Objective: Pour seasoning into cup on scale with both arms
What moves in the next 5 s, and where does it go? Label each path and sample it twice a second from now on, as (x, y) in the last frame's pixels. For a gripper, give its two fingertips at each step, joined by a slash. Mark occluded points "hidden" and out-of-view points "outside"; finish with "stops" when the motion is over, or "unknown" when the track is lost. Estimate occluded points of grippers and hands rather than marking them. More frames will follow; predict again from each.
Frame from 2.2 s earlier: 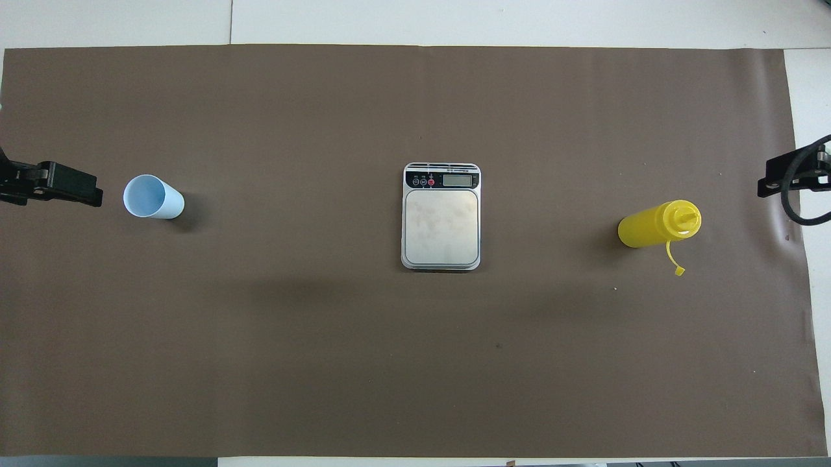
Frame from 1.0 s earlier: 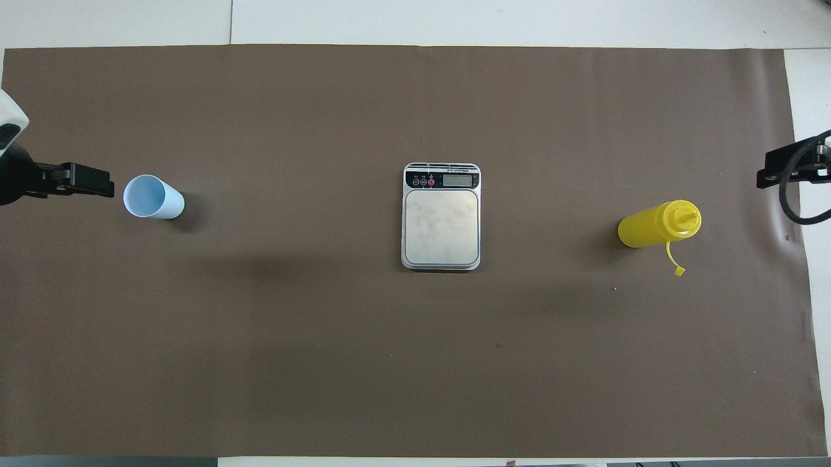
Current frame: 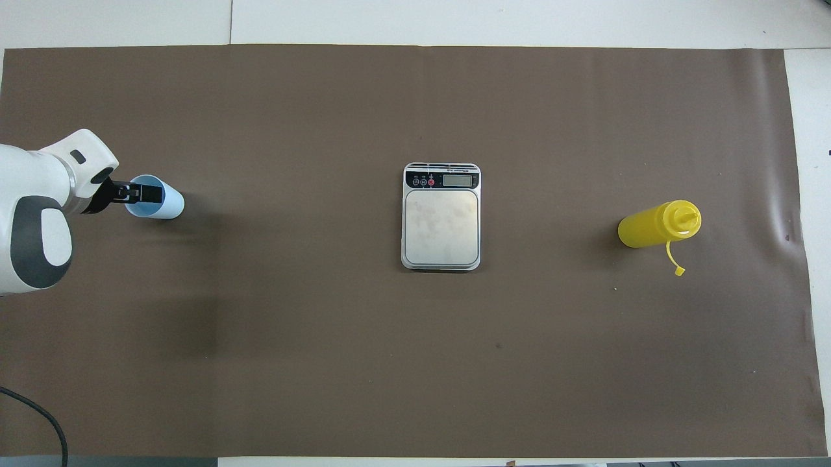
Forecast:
light blue cup: (153, 197) (153, 198) (174, 196) (315, 204) (401, 208) (433, 210) (441, 211) stops
yellow squeeze bottle: (660, 224) (660, 224) (660, 224) (660, 224) (660, 224) (660, 224) (659, 223) (653, 214) (614, 183) (564, 182) (536, 200)
robot's left gripper: (153, 191)/(106, 189) (132, 195)/(127, 195) (150, 194)/(148, 194) (297, 203)/(295, 204) (388, 211)/(386, 211) (422, 213)/(420, 213) (434, 204)/(405, 213) (374, 185)/(320, 201) (260, 185)/(203, 196) (171, 196)/(109, 200) (101, 191)/(32, 196)
robot's right gripper: outside (809, 224)/(806, 168) (750, 227)/(744, 176) (696, 238)/(695, 191) (667, 239)/(667, 192) (654, 242)/(654, 195) (648, 242)/(649, 202) (640, 231)/(641, 202) (611, 199)/(614, 169) (568, 200)/(569, 171) (545, 217)/(541, 188)

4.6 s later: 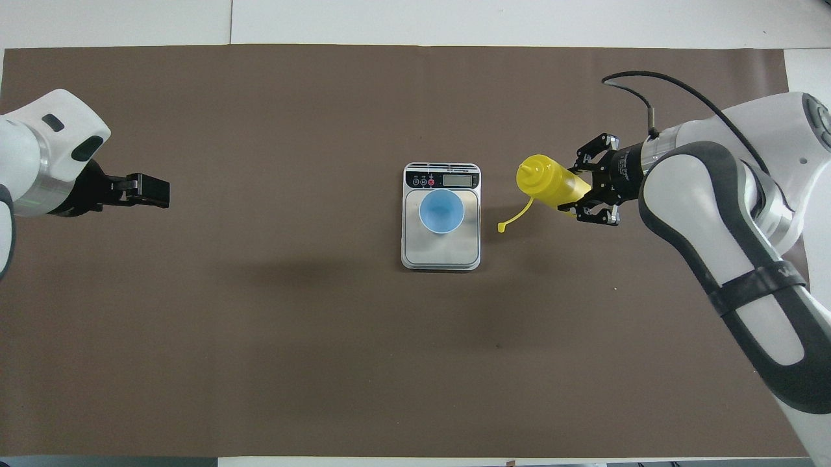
yellow squeeze bottle: (554, 183) (532, 204) (520, 204) (511, 196) (511, 196) (516, 199) (519, 200) (518, 202) (523, 199) (522, 188) (561, 171)
robot's left gripper: (157, 197)/(94, 201) (96, 190)/(26, 196) (90, 198)/(18, 203) (92, 204)/(20, 210) (92, 205)/(21, 210) (94, 216)/(23, 221) stops
robot's right gripper: (561, 205)/(561, 176) (544, 219)/(539, 190) (542, 219)/(536, 190) (533, 204)/(527, 176) (532, 209)/(525, 182) (543, 210)/(535, 183) (538, 210)/(528, 183) (544, 206)/(534, 178) (546, 207)/(539, 180) (546, 205)/(539, 177) (558, 189)/(554, 158)

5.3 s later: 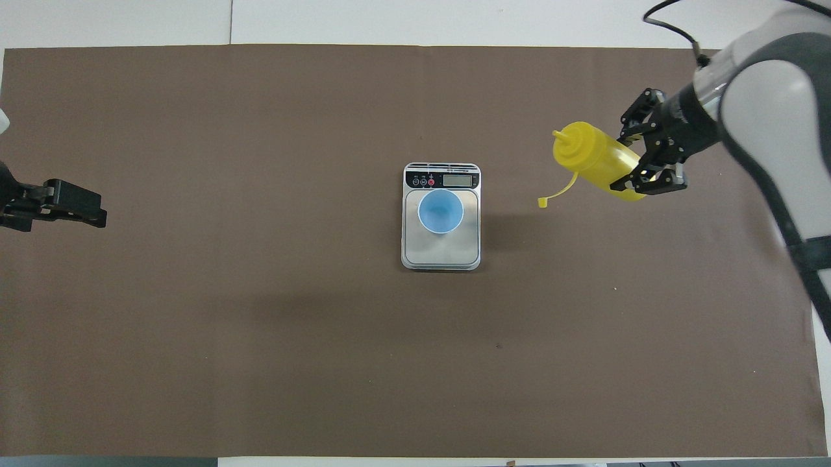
yellow squeeze bottle: (600, 160) (708, 167) (692, 221) (677, 232) stops
robot's right gripper: (614, 184)/(609, 152) (698, 193)/(701, 161) (676, 238)/(683, 209) (661, 244)/(668, 216) (660, 247)/(668, 219) (666, 260)/(679, 215) (723, 272)/(731, 224) outside/(822, 195) outside/(807, 181) (830, 220)/(768, 189) (815, 213)/(743, 195)

